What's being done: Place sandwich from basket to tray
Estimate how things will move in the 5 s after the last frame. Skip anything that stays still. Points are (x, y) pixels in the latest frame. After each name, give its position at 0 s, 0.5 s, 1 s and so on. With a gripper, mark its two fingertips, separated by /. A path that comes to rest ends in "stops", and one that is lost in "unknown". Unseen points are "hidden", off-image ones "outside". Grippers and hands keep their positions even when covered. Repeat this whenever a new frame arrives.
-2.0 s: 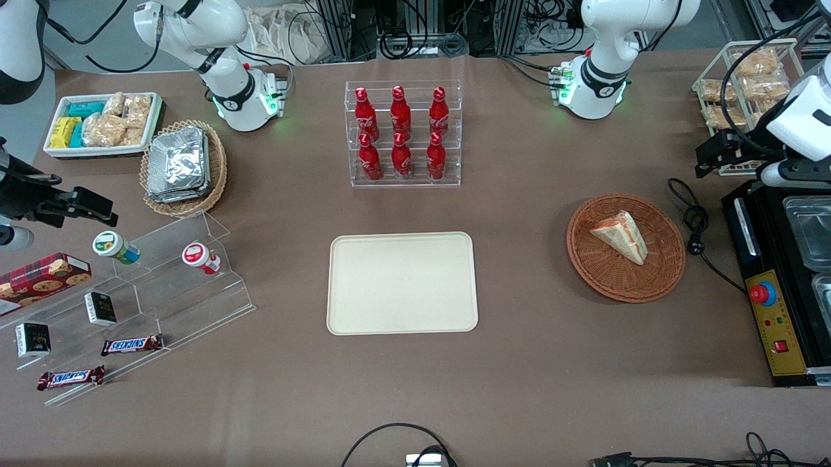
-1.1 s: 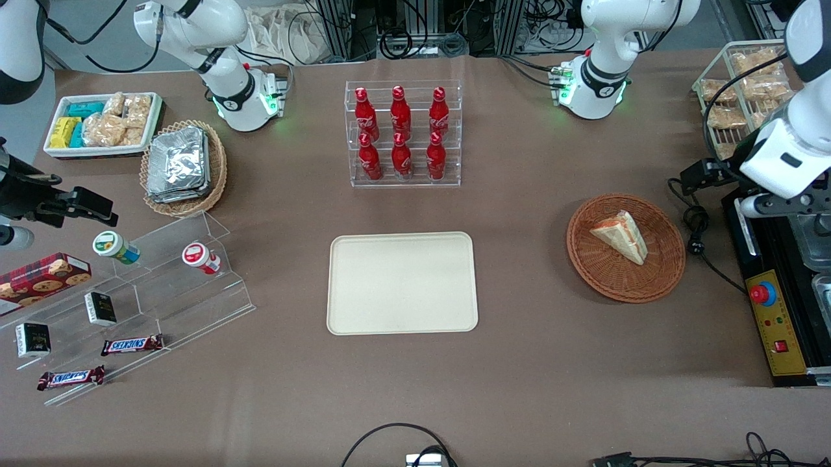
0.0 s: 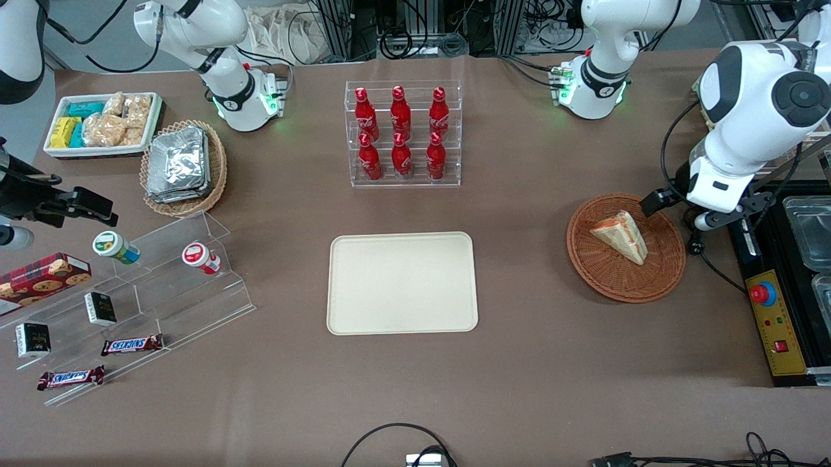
triangular sandwich: (622, 236) (622, 236) (622, 236) (622, 236) (622, 236) (623, 236) (626, 235) (637, 234) (652, 232) (630, 239) (584, 252)
gripper: (646, 214)/(684, 199) (640, 223)/(670, 204) (627, 230)/(652, 210) (616, 238)/(638, 218) (614, 240)/(632, 223) (617, 236)/(623, 230) (618, 231)/(627, 225) (632, 222)/(644, 221) (649, 218)/(664, 221) (627, 220)/(643, 224) (578, 233)/(593, 236)

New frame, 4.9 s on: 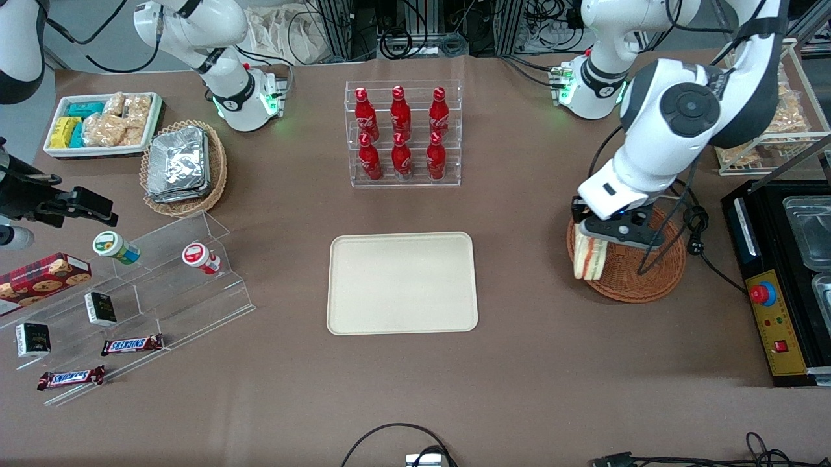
triangular sandwich: (591, 250) (540, 262) (498, 272) (465, 280) (454, 278) (449, 276) stops
gripper: (585, 231)/(600, 235) (534, 240)/(549, 243) (490, 249)/(504, 251) (461, 260)/(475, 262) (445, 262)/(460, 264) (440, 264)/(454, 266) (437, 263)/(455, 266) (430, 262)/(461, 266) (431, 278)/(466, 280) (478, 293)/(520, 285) (546, 302)/(590, 285)

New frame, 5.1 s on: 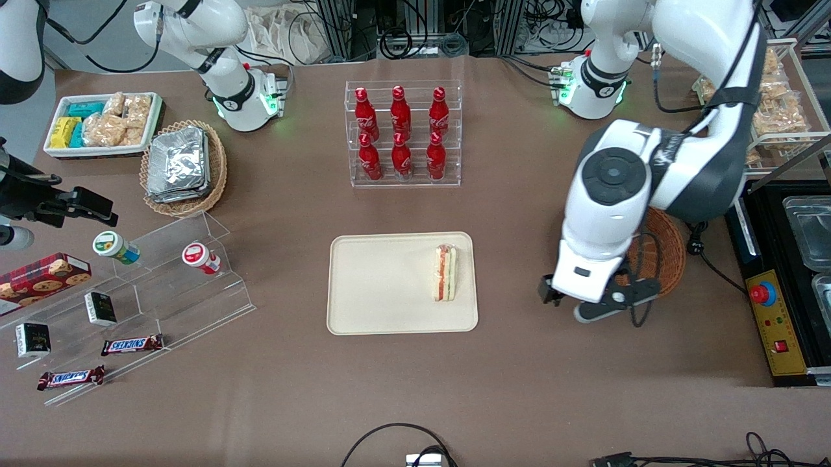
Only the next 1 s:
gripper: (558, 302)/(602, 285) (612, 288)/(661, 275) (682, 247)/(738, 245)

